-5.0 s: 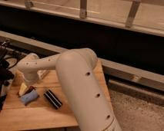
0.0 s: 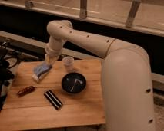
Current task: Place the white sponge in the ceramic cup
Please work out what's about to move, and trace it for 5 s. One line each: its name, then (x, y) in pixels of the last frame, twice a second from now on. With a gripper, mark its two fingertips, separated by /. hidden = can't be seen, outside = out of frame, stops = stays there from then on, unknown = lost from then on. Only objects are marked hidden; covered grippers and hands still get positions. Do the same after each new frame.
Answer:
pale blue sponge: (43, 69) (45, 68) (47, 67) (50, 66) (52, 64) (54, 63) (57, 62) (59, 61) (61, 60) (64, 58) (66, 57)
robot's right gripper: (49, 65)/(51, 65) (46, 65)/(48, 65) (50, 61)/(51, 61) (64, 51)/(65, 51) (75, 51)/(77, 51) (71, 53)/(73, 52) (76, 50)/(78, 50) (78, 53)/(79, 53) (74, 57)/(78, 57) (74, 57)/(75, 57) (73, 57)/(74, 57)

